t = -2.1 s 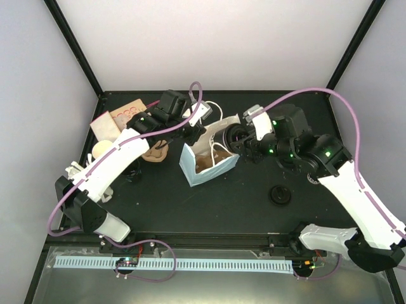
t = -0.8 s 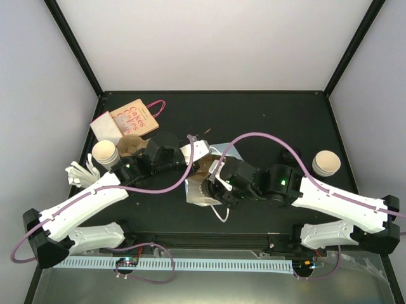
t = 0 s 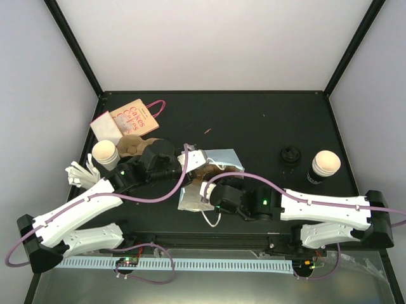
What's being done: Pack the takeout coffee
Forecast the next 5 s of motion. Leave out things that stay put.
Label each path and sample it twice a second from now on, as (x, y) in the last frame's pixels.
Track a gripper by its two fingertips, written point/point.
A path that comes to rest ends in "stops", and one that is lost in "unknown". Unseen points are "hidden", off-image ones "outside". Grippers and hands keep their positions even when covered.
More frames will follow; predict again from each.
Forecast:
light blue paper bag: (211, 179) (212, 183) (212, 186) (213, 186) (213, 186) (214, 185) (215, 185) (215, 187) (215, 190) stops
right gripper: (210, 179)/(206, 196) (210, 179)/(204, 193) (210, 179)/(202, 192) (211, 179)/(203, 192) (212, 179)/(204, 191) (213, 178)/(204, 190) (214, 178)/(205, 190) (215, 178)/(205, 191) (219, 179)/(206, 189) (221, 177)/(205, 186) (222, 176)/(205, 183)

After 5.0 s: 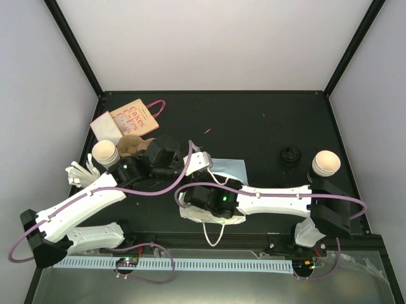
light blue paper bag: (214, 191) (213, 190) (213, 188) (214, 188) (216, 189) (219, 189) (222, 190) (223, 191) (225, 190) (229, 183) (231, 175)
left gripper: (202, 175)/(201, 178) (202, 174)/(200, 177) (202, 170)/(201, 172) (204, 169)/(203, 171) (206, 167)/(204, 170) (209, 167)/(208, 170) (214, 166)/(212, 169) (218, 164)/(216, 167) (221, 161)/(219, 163) (222, 154)/(220, 157) (221, 145)/(219, 147)
right gripper: (222, 175)/(205, 182) (221, 174)/(204, 181) (221, 172)/(204, 178) (222, 172)/(205, 178) (223, 173)/(206, 179) (226, 175)/(209, 181) (229, 178)/(211, 183) (229, 182)/(211, 187) (229, 191)/(211, 193) (227, 197)/(211, 192) (230, 193)/(217, 180)

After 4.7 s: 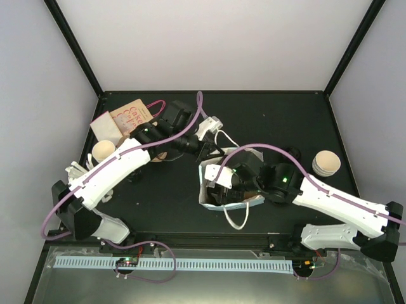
light blue paper bag: (231, 179) (232, 170) (227, 162) (223, 137) (221, 130) stops
black coffee cup with lid: (218, 192) (218, 181) (216, 174) (214, 150) (216, 142) stops
brown pulp cup carrier: (233, 191) (231, 184) (228, 172) (223, 146) (221, 139) stops
left gripper: (222, 151)/(220, 154) (219, 139)/(218, 141) (216, 132)/(214, 135) (209, 112)/(208, 114) (209, 105)/(207, 107) (206, 104)/(204, 109) (194, 111)/(191, 119) (179, 125)/(177, 134) (164, 139)/(163, 149) (166, 142)/(164, 153) (165, 141)/(164, 153)
right gripper: (226, 198)/(211, 189) (233, 188)/(223, 173) (241, 153)/(235, 128) (269, 142)/(271, 124) (267, 149)/(269, 131) (265, 150)/(267, 131) (261, 155)/(263, 137) (257, 164)/(259, 145) (253, 172)/(254, 154) (248, 174)/(249, 155) (246, 177)/(246, 158)

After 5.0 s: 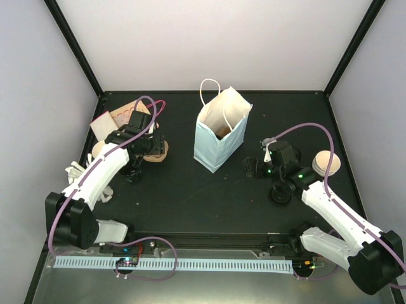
left gripper: (165, 141)/(164, 153) (146, 155)/(140, 162) (139, 163)/(130, 167) (137, 165)/(129, 168) (135, 165)/(128, 168) (134, 166)/(128, 168) (135, 167)/(129, 169) (136, 169)/(131, 170) stops

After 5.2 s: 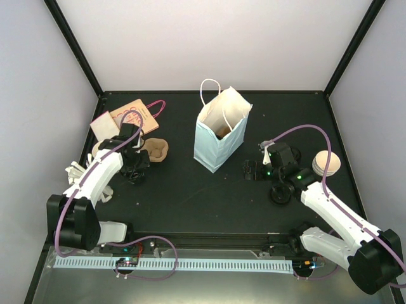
stack of black paper cups: (133, 172) (133, 172) (133, 172) (132, 171) (131, 171) (132, 172) (133, 172) (133, 172) (132, 169) (150, 167) (173, 171)
open black paper cup: (133, 174) (133, 174) (133, 174) (132, 173) (131, 173) (133, 174) (133, 174) (133, 174) (133, 171) (152, 168) (177, 173)
left gripper: (138, 170)/(133, 172) (138, 170)/(133, 172) (138, 170)/(133, 172) (137, 169)/(132, 171) (136, 169)/(131, 171) (138, 170)/(132, 172) (139, 170)/(133, 172) (139, 170)/(133, 172) (139, 167)/(133, 169) (154, 163)/(150, 166) (173, 165)/(171, 168)
right gripper: (245, 179)/(246, 161) (245, 179)/(246, 161) (245, 179)/(246, 161) (245, 179)/(246, 161) (245, 179)/(246, 161) (245, 179)/(245, 161) (244, 179)/(245, 161) (244, 179)/(245, 161) (241, 182)/(241, 164) (223, 190)/(217, 175) (198, 194)/(197, 178)

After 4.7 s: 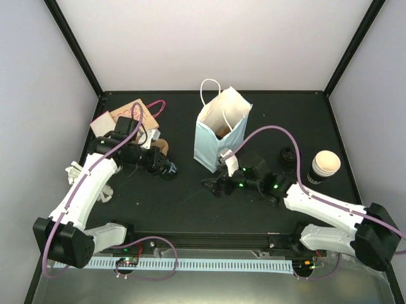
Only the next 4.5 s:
stack of black paper cups: (162, 167) (180, 173) (181, 173) (181, 169) (151, 160) (133, 168) (131, 171) stops
open black paper cup: (165, 168) (184, 177) (186, 176) (195, 180) (199, 179) (204, 176) stops
left gripper: (164, 162)/(161, 165) (179, 167)/(177, 170) (181, 167)/(179, 170) (180, 162)/(177, 165) (154, 158)/(151, 162) (144, 168)/(139, 169) (147, 170)/(138, 171) (168, 155)/(166, 164) (187, 160)/(184, 167) (194, 165)/(192, 170)
right gripper: (213, 195)/(202, 182) (188, 193)/(194, 176) (187, 188)/(195, 172) (195, 191)/(203, 176) (199, 191)/(209, 176) (204, 189)/(215, 175) stops

